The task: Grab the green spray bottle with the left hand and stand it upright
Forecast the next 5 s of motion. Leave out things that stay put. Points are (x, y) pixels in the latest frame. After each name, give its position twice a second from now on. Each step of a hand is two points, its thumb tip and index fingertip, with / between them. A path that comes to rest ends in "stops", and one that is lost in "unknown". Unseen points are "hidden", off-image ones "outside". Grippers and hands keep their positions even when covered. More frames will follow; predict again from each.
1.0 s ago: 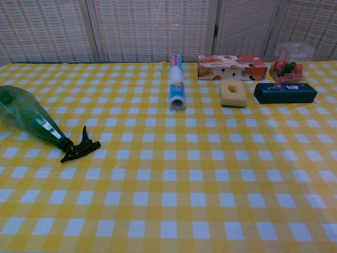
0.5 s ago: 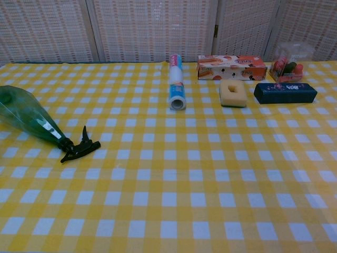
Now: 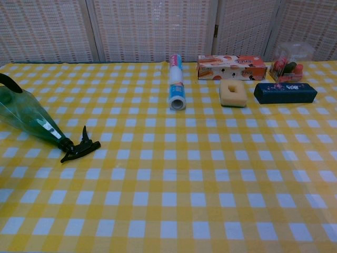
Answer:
green spray bottle: (36, 120) (36, 120) (36, 120) (36, 120) (37, 117) (42, 102) (49, 79) (26, 71) (10, 102) (9, 112) (13, 112)
left robot hand: (0, 134)/(22, 92) (38, 144)/(66, 103) (58, 153)/(85, 120) (54, 148)/(73, 125) (53, 144)/(67, 127) (54, 122)/(63, 108) (38, 84)/(45, 65) outside outside outside outside

